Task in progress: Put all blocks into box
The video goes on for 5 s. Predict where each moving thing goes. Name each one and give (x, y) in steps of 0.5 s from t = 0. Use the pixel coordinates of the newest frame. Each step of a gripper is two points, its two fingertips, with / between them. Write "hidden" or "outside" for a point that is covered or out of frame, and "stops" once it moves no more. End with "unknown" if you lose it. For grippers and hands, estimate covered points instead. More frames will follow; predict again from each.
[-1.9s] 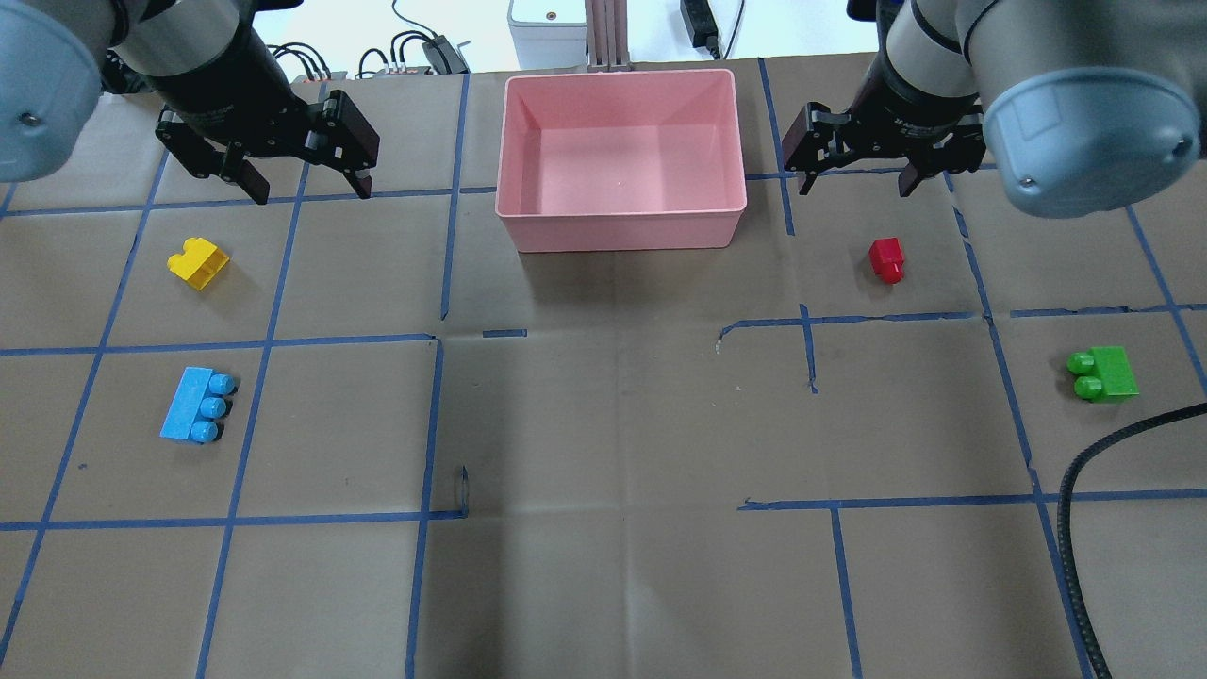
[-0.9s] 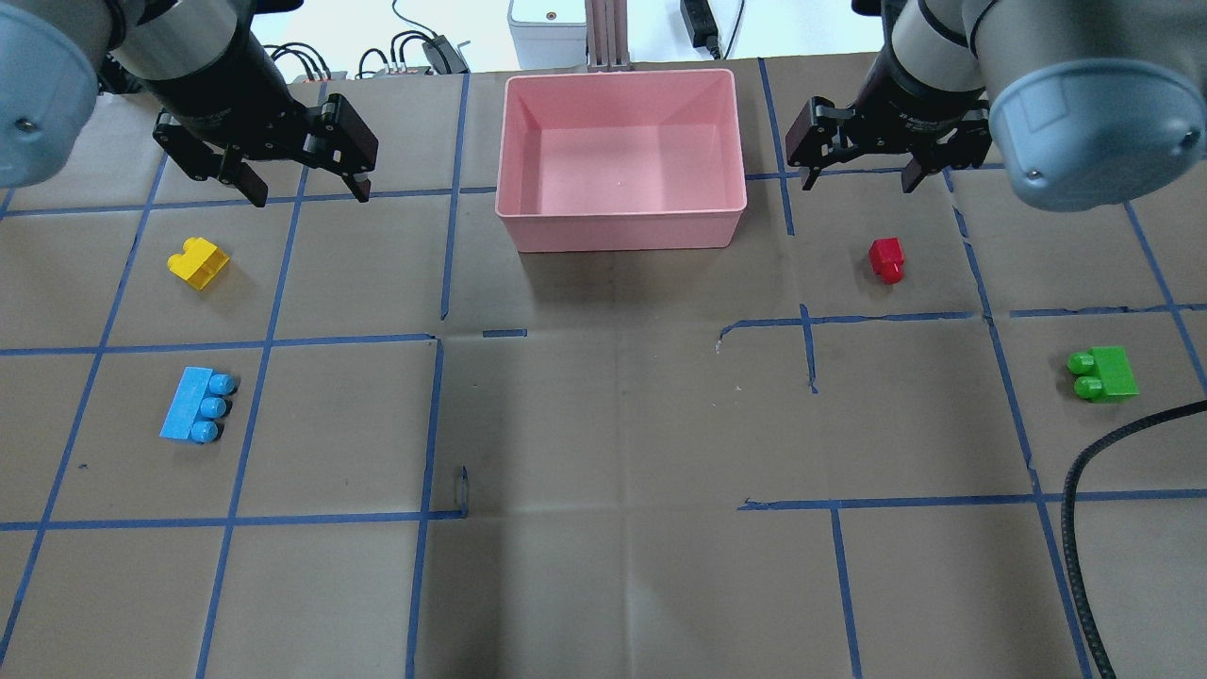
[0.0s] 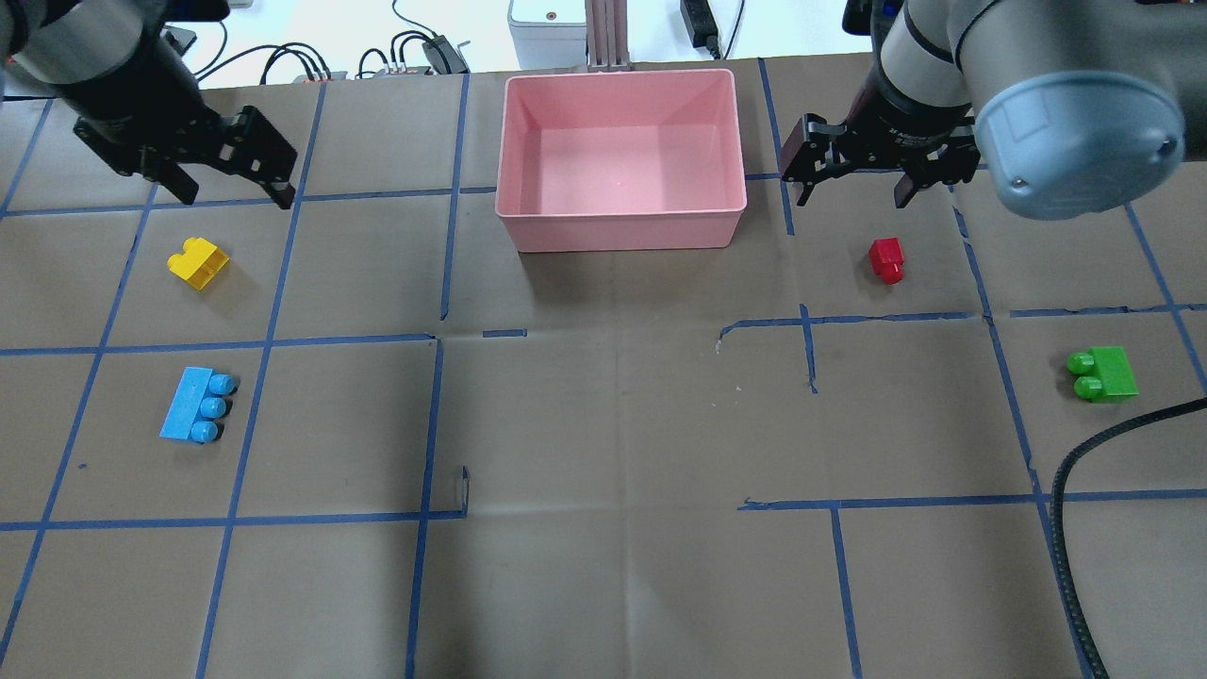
blue block: (196, 405) (196, 405) (196, 405) (196, 405) (196, 405) (196, 405) (196, 405) (191, 404) (179, 400) (134, 362) (76, 277)
green block: (1103, 373) (1103, 373) (1103, 373) (1103, 373) (1103, 373) (1103, 373) (1103, 373) (1106, 374) (1111, 376) (1140, 372) (1183, 340)
robot's left gripper: (142, 214)/(226, 221) outside/(72, 305) (14, 337)/(86, 349) (77, 365)/(145, 375) (129, 378)/(191, 382) (166, 381)/(224, 386) (184, 390)/(241, 397) (188, 391)/(242, 398) (192, 392)/(230, 397) (136, 346)/(178, 352) (70, 258)/(117, 259)
robot's right gripper: (803, 202)/(893, 205) (820, 206)/(909, 205) (949, 205)/(1038, 198) (1126, 255)/outside (1099, 307)/(1178, 302) (1058, 342)/(1130, 337) (1066, 353)/(1137, 348) (1072, 363)/(1142, 359) (1068, 367)/(1136, 364) (1096, 373)/(1131, 371) (1167, 329)/(1172, 329)

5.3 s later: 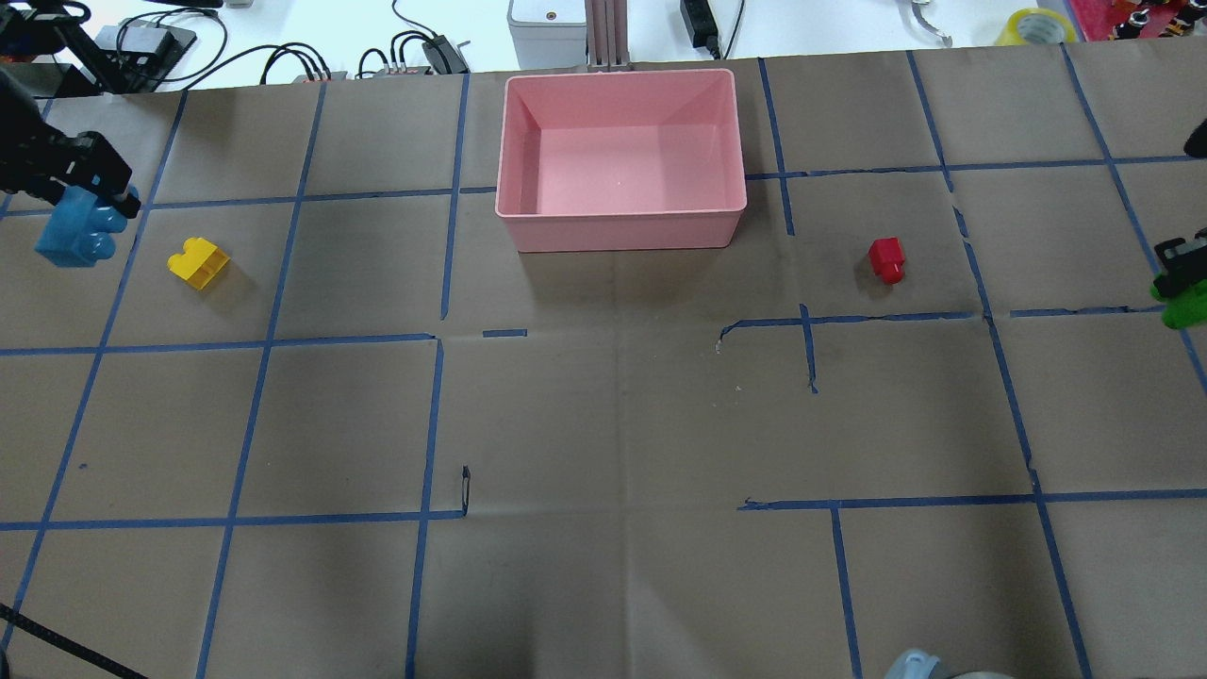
blue block: (81, 226) (201, 139) (296, 103) (335, 113) (361, 114) (449, 103) (548, 117) (576, 158) (577, 192) stops
green block: (1186, 298) (1025, 163) (813, 130) (664, 124) (545, 153) stops
robot's left gripper: (96, 204)/(147, 203) (197, 126)/(248, 123) (293, 98)/(345, 94) (323, 110)/(373, 105) (342, 113)/(391, 107) (437, 98)/(485, 89) (537, 117)/(580, 106) (553, 131)/(601, 118) (512, 92)/(579, 74) (358, 70)/(435, 55) (176, 99)/(251, 98)
robot's right gripper: (1158, 270)/(1163, 269) (999, 147)/(1004, 144) (786, 116)/(789, 114) (669, 94)/(675, 90) (658, 100)/(689, 80) (791, 109)/(837, 73) (869, 130)/(935, 106) (864, 195)/(931, 182) (867, 252)/(932, 243) (867, 257)/(927, 250) (878, 258)/(906, 255)

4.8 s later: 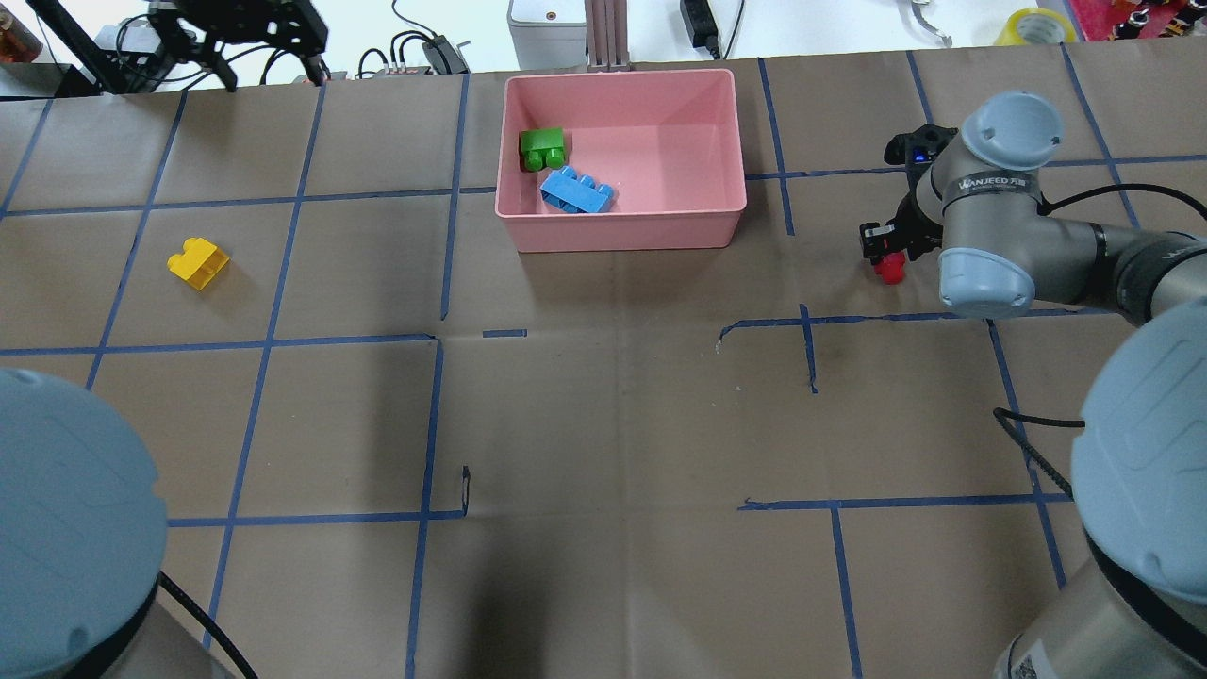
yellow block: (198, 264) (198, 264) (198, 264) (198, 264) (198, 264) (198, 264) (198, 264) (196, 262) (155, 228) (113, 164) (240, 113)
red block: (886, 260) (843, 210) (800, 160) (752, 127) (688, 144) (636, 159) stops
robot's left gripper: (243, 87)/(321, 80) (90, 119)/(156, 131) (84, 140)/(127, 170) (119, 183)/(160, 212) (162, 222)/(204, 249) (179, 238)/(220, 265) (180, 253)/(220, 277) (185, 256)/(213, 273) (137, 215)/(167, 232) (103, 154)/(143, 164) (275, 90)/(324, 84)
robot's right gripper: (874, 257)/(914, 253) (882, 245)/(906, 242) (872, 190)/(897, 187) (707, 103)/(728, 93) (613, 100)/(639, 79) (613, 133)/(656, 105) (709, 187)/(766, 161) (788, 219)/(881, 201) (866, 298)/(976, 287) (880, 311)/(992, 304) (878, 309)/(989, 302)

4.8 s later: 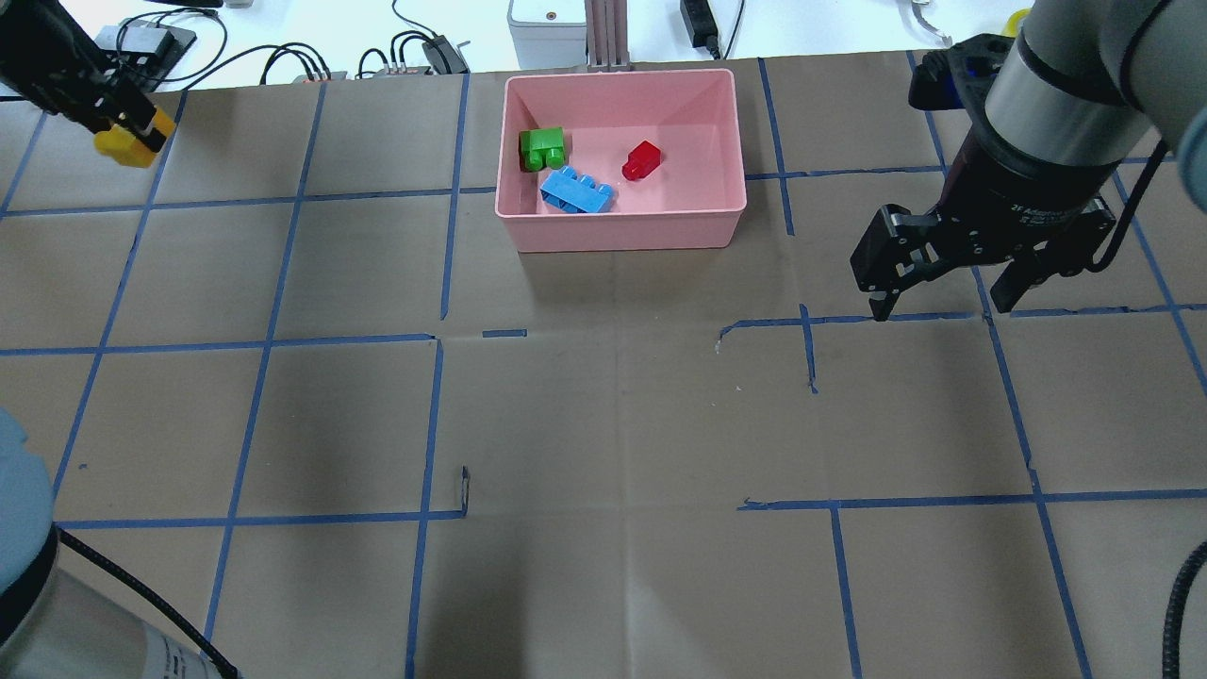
yellow block: (134, 136) (430, 74) (540, 109) (564, 124) (583, 138) (598, 149) stops
robot's left gripper: (197, 107)/(244, 106) (412, 85)/(461, 73) (522, 117)/(564, 104) (537, 141)/(578, 129) (514, 116)/(578, 100) (414, 91)/(492, 83) (317, 156)/(403, 160) (293, 204)/(381, 214) stops
robot's right gripper: (879, 310)/(990, 303) (877, 306)/(989, 300) (874, 299)/(983, 292) (860, 279)/(960, 272) (856, 279)/(956, 272) (856, 279)/(955, 272) (855, 277)/(955, 271) (855, 278)/(955, 271) (857, 273)/(958, 266) (855, 261)/(955, 255) (855, 261)/(954, 254)

